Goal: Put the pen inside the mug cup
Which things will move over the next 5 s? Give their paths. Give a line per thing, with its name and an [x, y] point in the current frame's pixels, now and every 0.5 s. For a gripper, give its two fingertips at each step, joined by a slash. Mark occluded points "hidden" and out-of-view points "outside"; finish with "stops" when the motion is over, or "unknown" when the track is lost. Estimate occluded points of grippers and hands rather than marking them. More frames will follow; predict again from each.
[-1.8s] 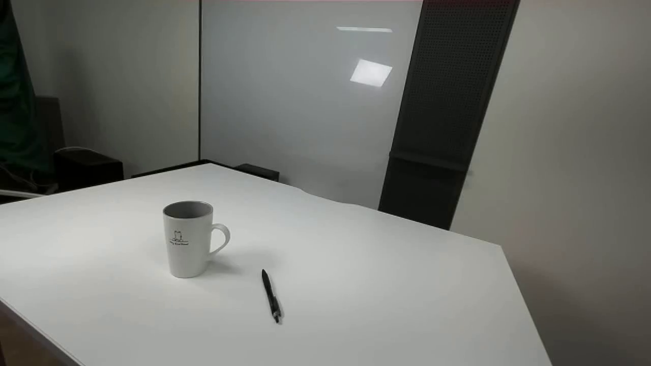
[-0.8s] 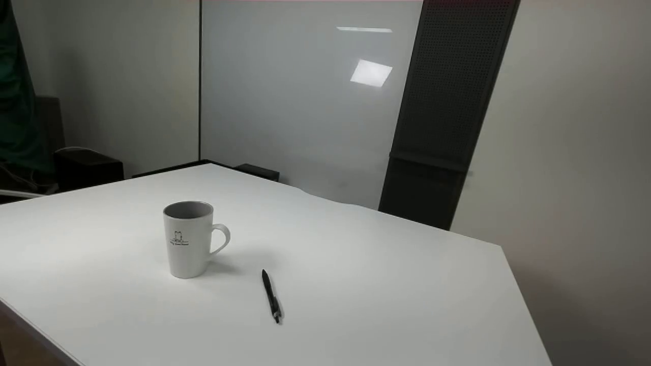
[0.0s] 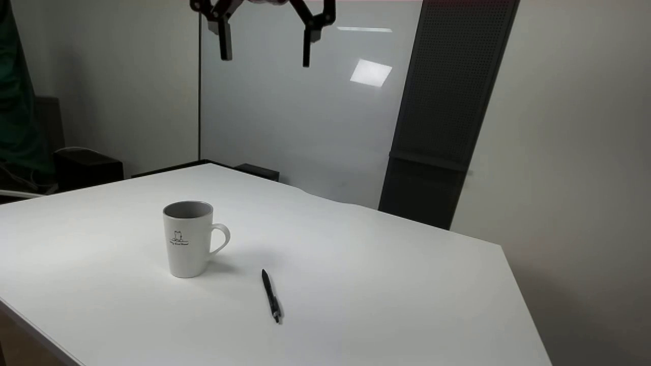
black pen: [272, 296] [272, 296] [272, 296] [272, 296] [272, 296] [272, 296] [272, 296] [272, 296] [276, 296] [274, 297] [276, 260]
gripper: [305, 65]/[233, 59] [316, 133]/[254, 136] [309, 198]/[253, 200] [313, 211]/[258, 216] [305, 239]/[254, 244] [282, 262]/[233, 260] [290, 271]/[243, 269] [294, 286]/[247, 286] [289, 299]/[266, 301] [278, 298]/[269, 299] [281, 264]/[273, 265]

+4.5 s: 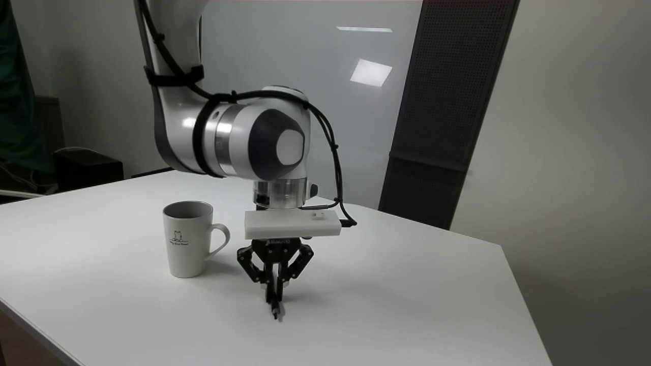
black pen: [274, 297] [276, 257] [249, 204] [220, 150] [221, 170] [185, 167] [186, 165] [192, 171] [192, 181] [190, 180] [197, 180]
gripper: [277, 298]/[269, 299] [281, 259]/[273, 261] [253, 181]/[242, 181] [225, 148]/[214, 148] [228, 173]/[219, 172] [191, 170]/[181, 168] [190, 165]/[179, 163] [199, 175]/[188, 172] [197, 185]/[187, 183] [193, 185]/[182, 182] [209, 176]/[198, 173]

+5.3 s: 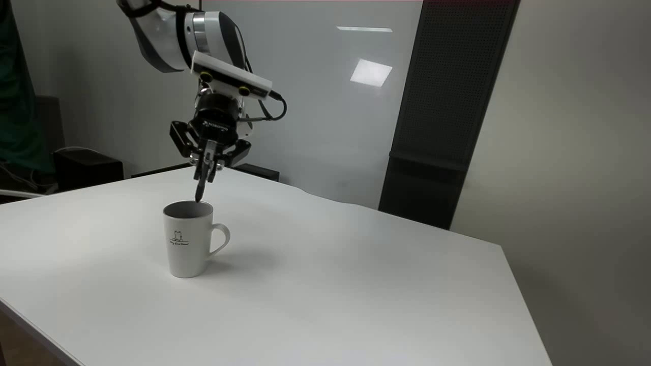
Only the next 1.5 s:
black pen: [202, 180] [200, 184] [196, 188] [191, 214]
gripper: [209, 180]/[198, 177] [208, 183]/[198, 182] [201, 189]/[192, 187] [208, 191]/[181, 185]

